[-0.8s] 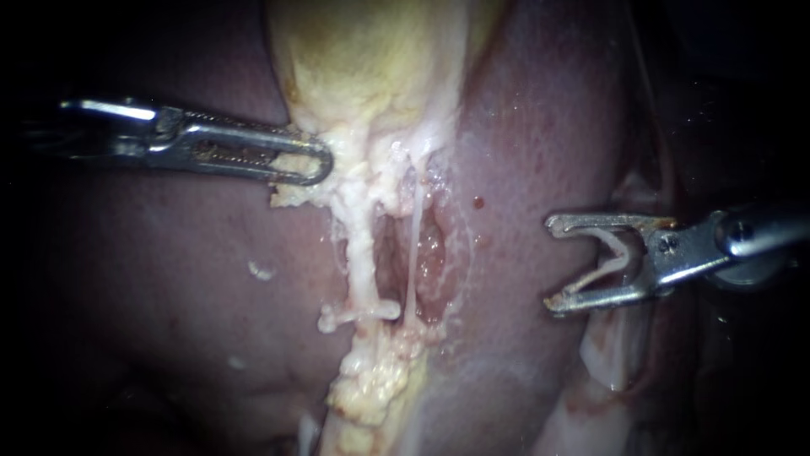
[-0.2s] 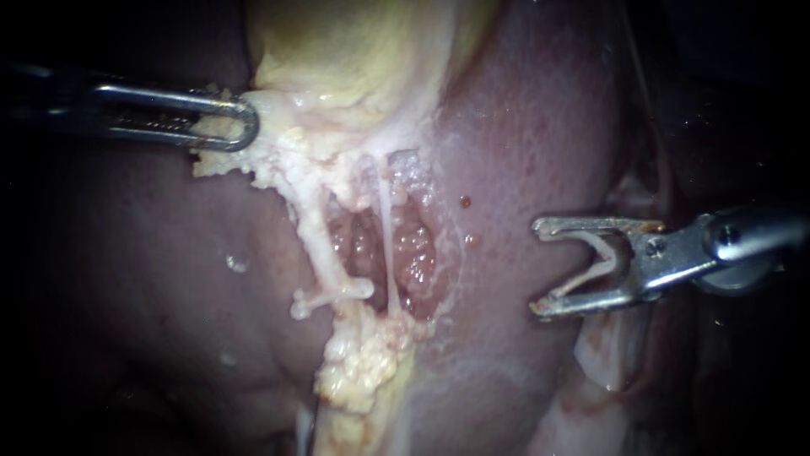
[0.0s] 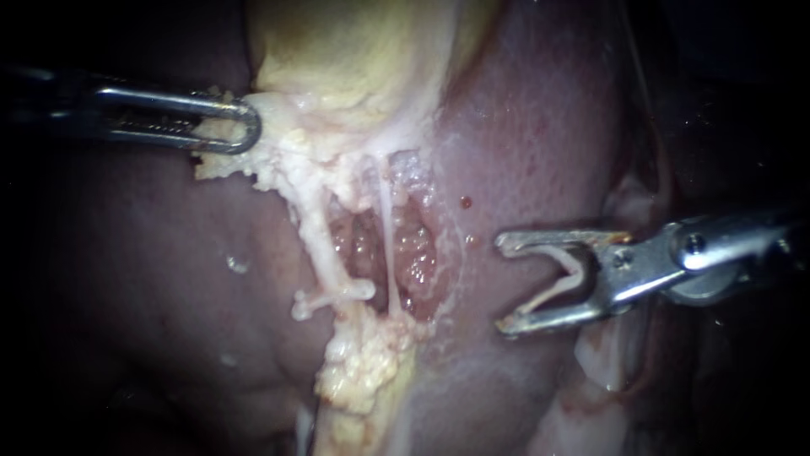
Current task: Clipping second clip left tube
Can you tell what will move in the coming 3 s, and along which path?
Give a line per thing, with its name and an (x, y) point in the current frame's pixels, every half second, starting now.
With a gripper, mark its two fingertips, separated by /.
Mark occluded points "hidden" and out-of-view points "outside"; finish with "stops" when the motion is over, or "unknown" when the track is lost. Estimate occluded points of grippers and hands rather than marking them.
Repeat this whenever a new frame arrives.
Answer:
white surgical clip: (545, 279) (464, 280) (422, 279) (405, 282) (386, 300) (364, 324) (342, 349)
thick white duct: (323, 247) (326, 252) (329, 255) (329, 256) (327, 260) (323, 267) (320, 275)
white surgical clip: (333, 298) (336, 300) (338, 302) (339, 304) (337, 315) (334, 333) (331, 351)
left gripper: (261, 127)/(254, 136) (266, 132)/(259, 140) (270, 137)/(262, 144) (271, 138)/(263, 146) (271, 140)/(263, 148) (270, 144)/(263, 151) (270, 147)/(262, 155)
right gripper: (497, 242)/(500, 327) (416, 248)/(417, 329) (377, 249)/(376, 324) (361, 256)/(364, 327) (338, 278)/(344, 346) (310, 307)/(320, 369) (283, 336)/(295, 392)

